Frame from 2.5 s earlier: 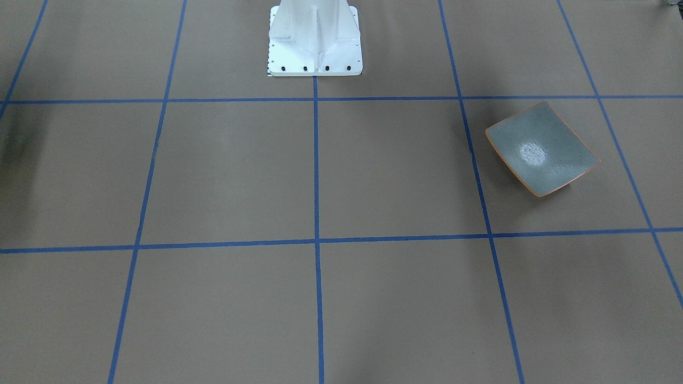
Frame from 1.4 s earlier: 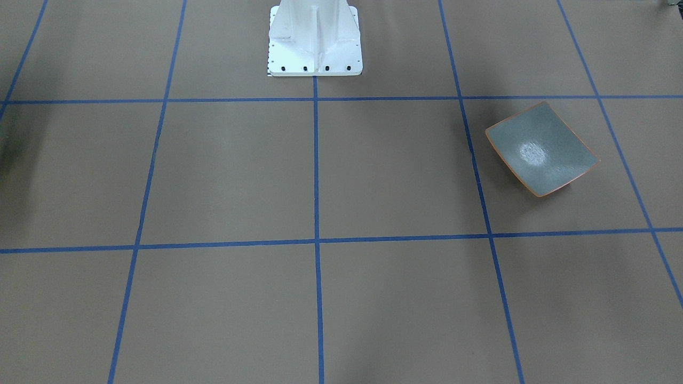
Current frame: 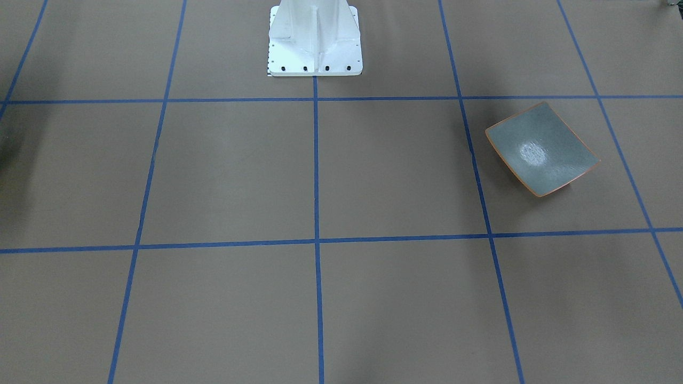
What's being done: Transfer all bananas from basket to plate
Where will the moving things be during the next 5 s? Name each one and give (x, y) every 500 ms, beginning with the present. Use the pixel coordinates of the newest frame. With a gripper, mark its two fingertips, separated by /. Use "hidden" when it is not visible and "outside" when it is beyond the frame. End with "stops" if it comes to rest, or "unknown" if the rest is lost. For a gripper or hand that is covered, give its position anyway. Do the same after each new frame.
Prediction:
bright yellow banana: hidden hidden hidden hidden hidden hidden hidden hidden hidden (169, 144) (194, 132)
robot's left gripper: outside outside outside outside outside outside outside outside/(677, 167) (608, 198)/(573, 198) (468, 180)/(440, 180) (349, 139)/(315, 130)
robot's right gripper: outside outside outside outside outside outside outside (17, 195)/outside (110, 198)/(95, 202) (150, 190)/(135, 192) (187, 172)/(173, 175)

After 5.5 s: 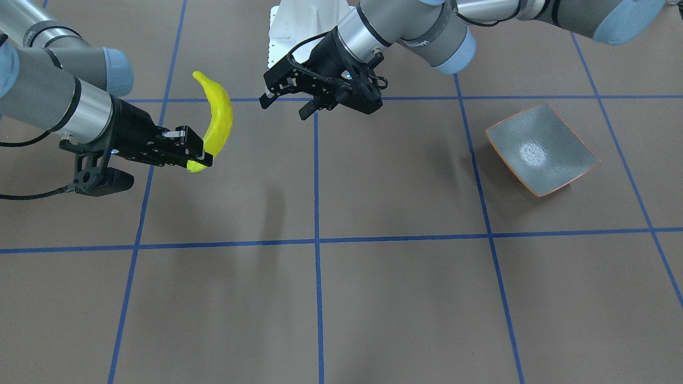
bright yellow banana: (217, 122) (223, 119) (229, 116) (236, 113) (237, 112) (237, 113) (238, 117) (239, 120) (241, 123) (306, 146) (414, 153)
robot's left gripper: (300, 116)/(264, 105) (279, 115)/(242, 103) (272, 120)/(234, 109) (266, 117)/(229, 107) (258, 117)/(221, 107) (252, 117)/(221, 109) (245, 117)/(226, 112) (245, 118)/(229, 113) (247, 120)/(231, 116) (306, 144)/(291, 143) (426, 159)/(415, 161)
robot's right gripper: (208, 163)/(193, 167) (221, 157)/(206, 161) (227, 152)/(212, 156) (229, 153)/(215, 157) (230, 152)/(216, 156) (231, 151)/(216, 155) (231, 150)/(217, 155) (234, 148)/(208, 156) (236, 145)/(199, 155) (216, 156)/(179, 165) (186, 181)/(149, 185)

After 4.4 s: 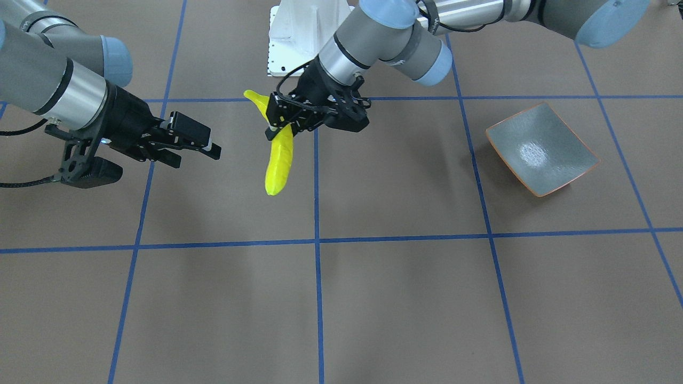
bright yellow banana: (277, 144) (385, 151) (493, 158) (541, 160) (550, 159) (552, 157) (548, 156) (541, 155) (536, 154) stops
robot's left gripper: (278, 137)/(263, 134) (396, 157)/(384, 158) (490, 153)/(482, 158) (535, 150)/(528, 156) (545, 155)/(537, 161) (547, 151)/(539, 158) (545, 142)/(536, 150) (552, 132)/(532, 147) (600, 147)/(577, 158) (637, 173)/(607, 184) (638, 179)/(607, 190)
robot's right gripper: (225, 151)/(188, 160) (192, 175)/(155, 180) (171, 197)/(134, 199) (167, 205)/(130, 206) (166, 209)/(128, 210) (166, 209)/(129, 210) (166, 208)/(129, 209) (163, 209)/(126, 210) (111, 224)/(70, 228) (4, 233)/outside outside

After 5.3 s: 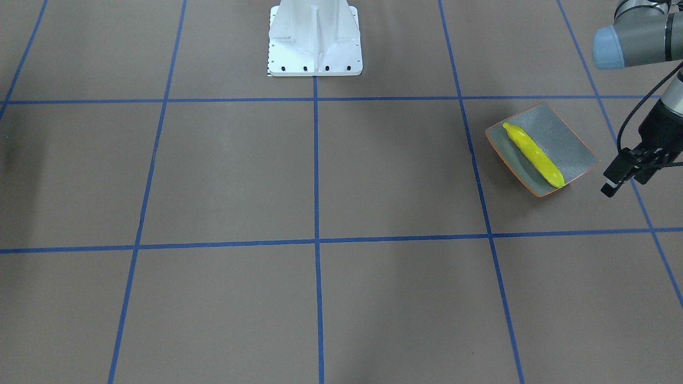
robot's left gripper: (637, 183)/(605, 194) (633, 189)/(602, 201) (630, 191)/(600, 203) (629, 193)/(599, 206) (627, 195)/(597, 207) stops

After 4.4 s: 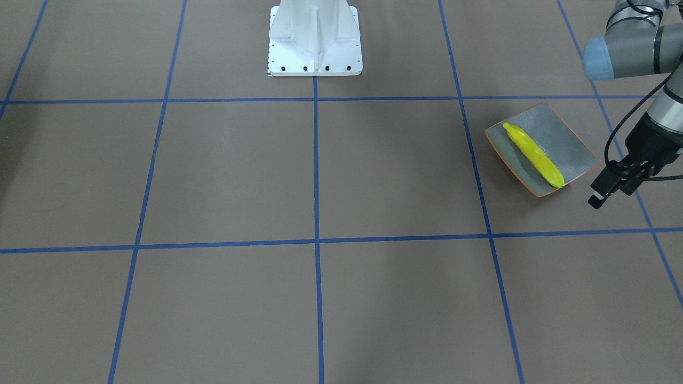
yellow banana with brown tips: hidden hidden hidden hidden hidden hidden (74, 203) (187, 146) (237, 116) (249, 103) (255, 94)
robot's left gripper: (623, 194)/(592, 205) (623, 194)/(592, 205) (622, 194)/(592, 205) (622, 194)/(591, 205) (606, 195)/(576, 207) (578, 205)/(547, 215) (501, 204)/(465, 204) (407, 175)/(372, 168) (348, 138)/(321, 128) (299, 111)/(272, 98) (286, 107)/(259, 93)
robot's right gripper: outside outside outside outside outside outside (38, 245)/(17, 248) (190, 192)/(172, 194) (245, 150)/(227, 152) (256, 138)/(238, 141) (259, 131)/(241, 134)

